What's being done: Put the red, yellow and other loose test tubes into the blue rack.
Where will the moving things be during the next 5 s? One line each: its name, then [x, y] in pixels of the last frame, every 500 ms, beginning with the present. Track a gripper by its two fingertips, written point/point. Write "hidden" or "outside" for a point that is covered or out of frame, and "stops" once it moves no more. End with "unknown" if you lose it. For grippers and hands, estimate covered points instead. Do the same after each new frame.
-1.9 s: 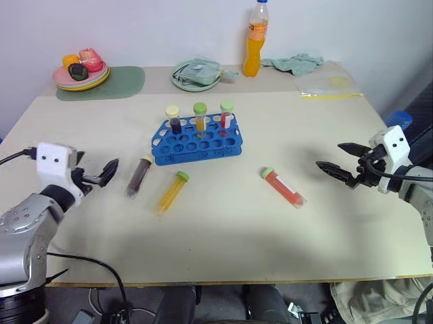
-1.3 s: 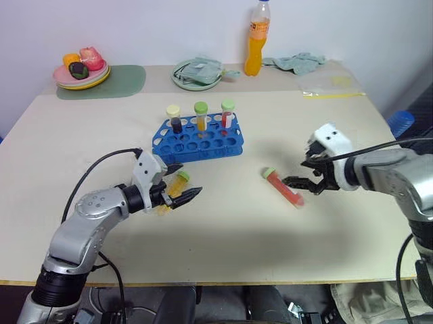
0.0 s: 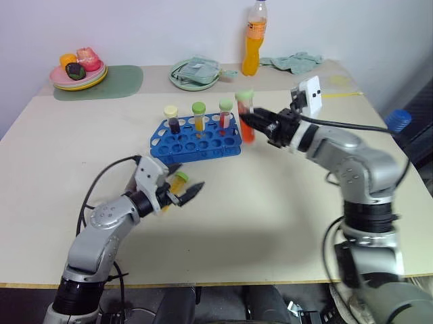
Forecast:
red test tube with green cap: [246, 117] [227, 111] [223, 122] [221, 124] [225, 136] [225, 136] [225, 136] [225, 136] [227, 135] stops
yellow test tube with green cap: [170, 193] [167, 194] [167, 194] [167, 194] [167, 194] [167, 194] [169, 194] [170, 195] [183, 173] [198, 143] [208, 125]
left gripper: [182, 163]/[204, 182] [168, 154]/[192, 167] [168, 158]/[191, 171] [168, 159]/[191, 173] [161, 148]/[185, 163] [116, 146]/[150, 155] [141, 161]/[165, 170] [169, 182]/[185, 191] [180, 162]/[194, 166] [192, 133]/[207, 135] [196, 115]/[212, 116]
right gripper: [239, 116]/[254, 109] [221, 105]/[235, 103] [217, 118]/[230, 114] [216, 122]/[228, 117] [214, 111]/[242, 97] [235, 151]/[253, 128] [234, 172]/[249, 145] [234, 192]/[246, 163] [232, 190]/[245, 162] [230, 187]/[244, 160] [229, 185]/[244, 159]

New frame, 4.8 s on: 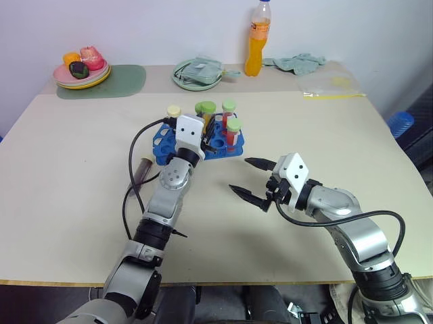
yellow test tube with green cap: [208, 125] [207, 128] [204, 133] [202, 138] stops
dark test tube with cream cap: [139, 177] [138, 176] [137, 176] [136, 176] [126, 154] [114, 128] [154, 113] [181, 119] [181, 127] [179, 128] [175, 141]
left gripper: [200, 115]/[215, 116] [177, 120]/[197, 121] [147, 127]/[173, 129] [116, 134]/[149, 138] [107, 134]/[132, 139] [103, 119]/[120, 124] [146, 109]/[161, 113] [173, 115]/[188, 117] [172, 122]/[187, 124] [171, 122]/[186, 125] [156, 121]/[187, 128]
right gripper: [229, 185]/[244, 159] [228, 185]/[243, 159] [227, 185]/[242, 159] [227, 186]/[241, 159] [224, 187]/[239, 160] [223, 189]/[237, 163] [221, 192]/[235, 165] [220, 192]/[234, 166] [220, 192]/[234, 166] [220, 192]/[235, 166] [228, 186]/[243, 160]

